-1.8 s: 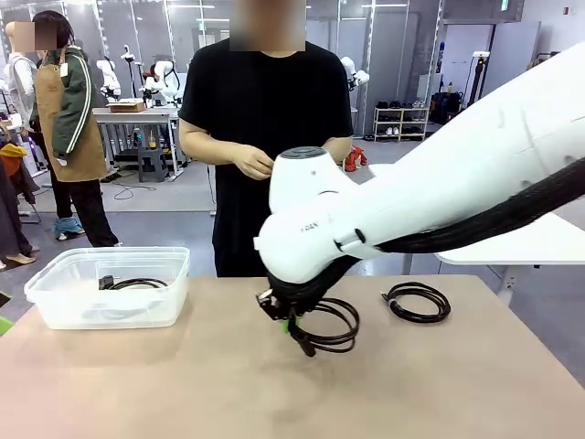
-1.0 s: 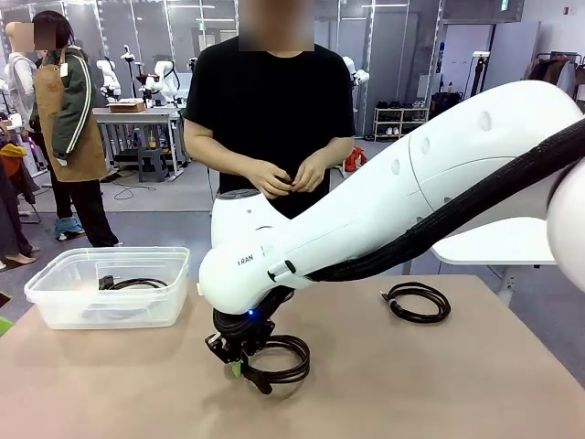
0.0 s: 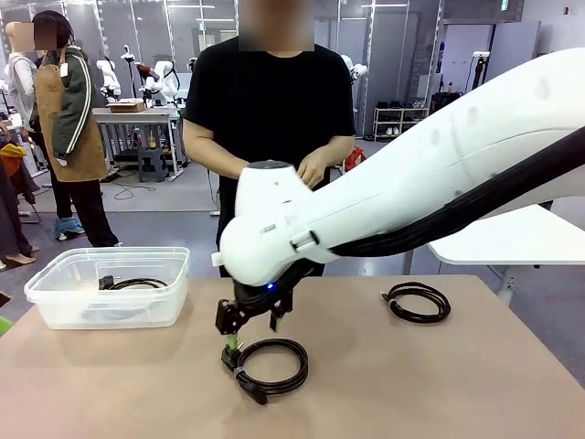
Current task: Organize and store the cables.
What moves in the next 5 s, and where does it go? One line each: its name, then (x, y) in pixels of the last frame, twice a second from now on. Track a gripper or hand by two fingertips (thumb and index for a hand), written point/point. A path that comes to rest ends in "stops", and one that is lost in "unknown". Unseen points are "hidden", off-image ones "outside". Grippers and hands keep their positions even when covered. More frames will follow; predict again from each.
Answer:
coiled black USB cable: hidden hidden hidden (289, 187) (289, 187) (289, 186) (287, 185) (285, 185) (283, 184) (278, 189) (274, 203)
hand on the left: (280, 176)/(282, 185) (283, 174)/(285, 183) (286, 173)/(288, 180) (289, 171)/(291, 178) (289, 171)/(291, 177) (288, 171)/(290, 177) (286, 171)/(288, 177) (284, 171)/(286, 177) (280, 173)/(282, 179) (269, 182)/(272, 191) (263, 199)/(263, 208)
hand on the right: (299, 174)/(300, 184) (297, 174)/(297, 183) (295, 174)/(294, 182) (293, 174)/(291, 181) (293, 172)/(291, 180) (293, 171)/(291, 178) (291, 170)/(290, 177) (289, 170)/(289, 176) (288, 170)/(288, 179) (285, 179)/(285, 192) (275, 194)/(282, 203)
robot's left gripper: (5, 330)/(5, 304) (5, 330)/(5, 304) (5, 330)/(5, 304) (6, 330)/(6, 304) (72, 330)/(66, 307) (142, 320)/(122, 303) (206, 346)/(175, 327) (222, 358)/(190, 336) (221, 359)/(189, 338) (235, 380)/(194, 358) (242, 372)/(193, 377)
robot's right gripper: (269, 332)/(230, 344) (325, 306)/(288, 316) (422, 306)/(397, 322) (489, 296)/(477, 317) (524, 309)/(532, 340) (534, 322)/(547, 358) stops

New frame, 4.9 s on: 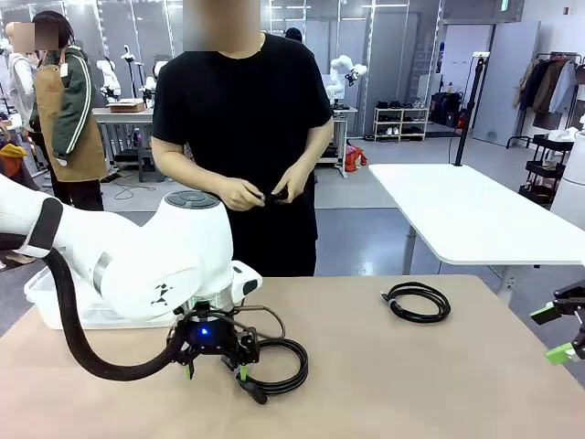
coiled black power cord: (266, 369) (266, 369) (266, 369) (266, 369) (266, 369) (265, 371) (264, 353) (258, 349) (251, 345) (224, 326) (165, 286)
coiled black USB cable: (272, 200) (279, 215) (322, 241) (379, 306) (409, 359) stops
hand on the left: (261, 195)/(263, 204) (270, 216)/(261, 225) (309, 231)/(299, 241) (291, 253)/(292, 259) (259, 249)/(257, 255) (260, 267)/(258, 275) (256, 267)/(253, 276) (262, 266)/(259, 275) (269, 264)/(265, 273) (265, 263)/(261, 272) (246, 263)/(243, 271)
hand on the right: (273, 192)/(279, 201) (282, 200)/(292, 209) (327, 229)/(325, 236) (371, 284)/(380, 293) (382, 316)/(400, 322) (351, 263)/(349, 272) (350, 226)/(348, 233) (357, 239)/(357, 247) (365, 252)/(365, 261) (361, 260)/(363, 269) (342, 262)/(343, 270)
robot's left gripper: (242, 375)/(194, 373) (245, 361)/(200, 380) (254, 368)/(210, 389) (257, 368)/(216, 387) (250, 375)/(224, 388) (243, 379)/(234, 383) (239, 357)/(231, 360) (222, 336)/(213, 338) (221, 338)/(212, 340) (209, 322)/(200, 323) (140, 269)/(132, 269)

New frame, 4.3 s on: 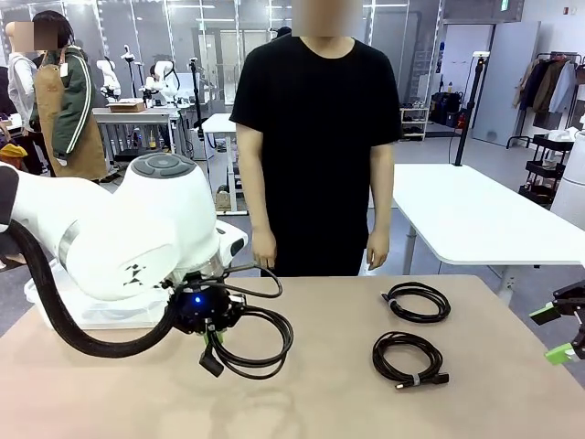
coiled black power cord: (248, 342) (188, 302) (129, 262) (104, 250) (102, 254) (107, 265) (115, 279) (118, 287) stops
hand on the left: (272, 263)/(269, 273) (253, 263)/(250, 271) (234, 262)/(231, 270) (201, 261)/(198, 270) (207, 265)/(204, 273) (220, 269)/(217, 277) stops
hand on the right: (369, 260)/(370, 269) (350, 261)/(351, 269) (330, 262)/(332, 270) (296, 267)/(298, 275) (303, 268)/(306, 276) (313, 268)/(315, 276) stops
robot's left gripper: (220, 337)/(211, 338) (170, 290)/(162, 290) (105, 251)/(97, 251) (77, 242)/(70, 242) (78, 247)/(71, 247) (90, 265)/(84, 265) (102, 278)/(82, 280) (102, 272)/(74, 275) (103, 267)/(65, 270) stops

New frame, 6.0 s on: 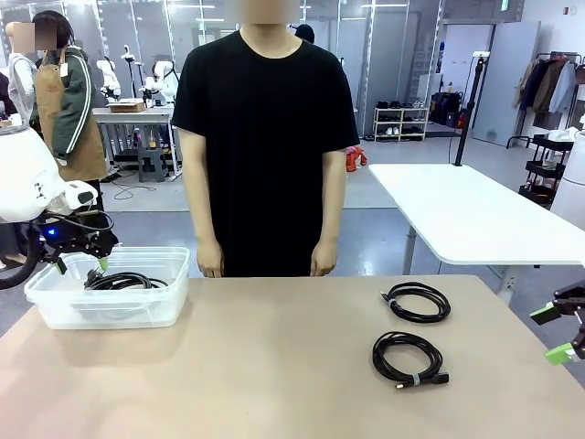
robot's left gripper: (103, 267)/(65, 271) (100, 251)/(65, 250) (52, 249)/(32, 237) (10, 307)/(18, 276) (14, 319)/(26, 288) (10, 320)/(22, 289) stops
robot's right gripper: (536, 323)/(548, 359) (536, 323)/(548, 359) (535, 323)/(548, 359) (535, 323)/(548, 359) (535, 323)/(548, 359) (545, 319)/(559, 357) (507, 320)/(537, 362) (444, 331)/(473, 368) (432, 345)/(451, 382) (423, 358)/(437, 396) (417, 365)/(429, 398)

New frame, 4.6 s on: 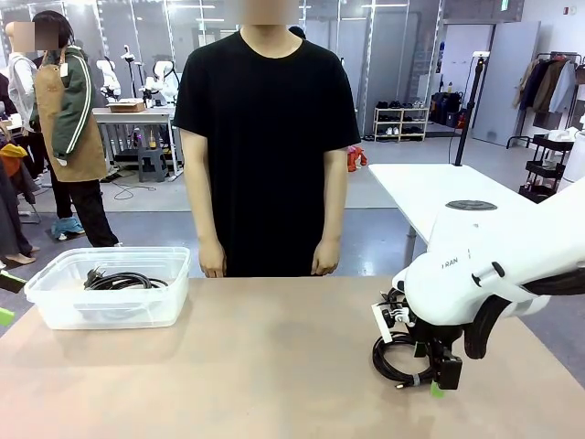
coiled black USB cable: (409, 360) (409, 360) (409, 360) (410, 353) (396, 331) (340, 322) (288, 341) (272, 355) (270, 364) stops
robot's left gripper: (10, 321)/(22, 289) (9, 321)/(22, 289) (9, 321)/(21, 289) (9, 321)/(21, 289) (9, 321)/(22, 289) (10, 321)/(22, 289) (10, 321)/(22, 289) (10, 321)/(22, 289) (10, 321)/(22, 289) (10, 321)/(22, 289) (22, 315)/(35, 282)
robot's right gripper: (422, 359)/(436, 396) (418, 373)/(426, 395) (418, 379)/(424, 394) (418, 377)/(420, 383) (409, 347)/(411, 353) (335, 340)/(335, 346) (285, 356)/(284, 362) (267, 372)/(266, 378) (268, 372)/(266, 392) (268, 367)/(264, 393) (275, 344)/(267, 377)

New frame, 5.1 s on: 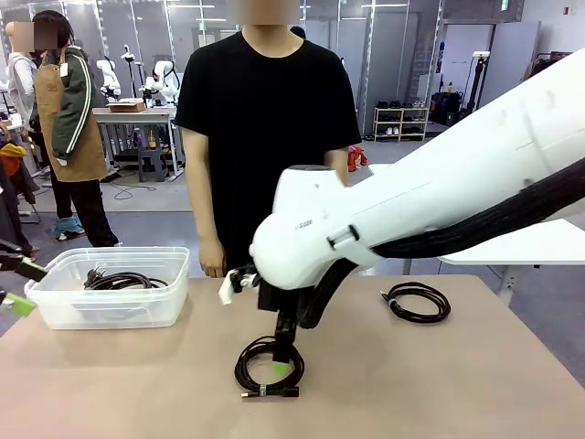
robot's left gripper: (31, 310)/(44, 277) (100, 311)/(114, 276) (172, 329)/(181, 289) (213, 345)/(218, 306) (224, 358)/(227, 318) (224, 359)/(227, 318) (229, 365)/(232, 324) (250, 393)/(251, 350) (259, 404)/(259, 361) (266, 403)/(266, 374) (265, 399)/(265, 383)
robot's right gripper: (284, 338)/(276, 371) (370, 306)/(364, 336) (448, 282)/(443, 312) (513, 296)/(528, 333) (551, 316)/(574, 362) stops

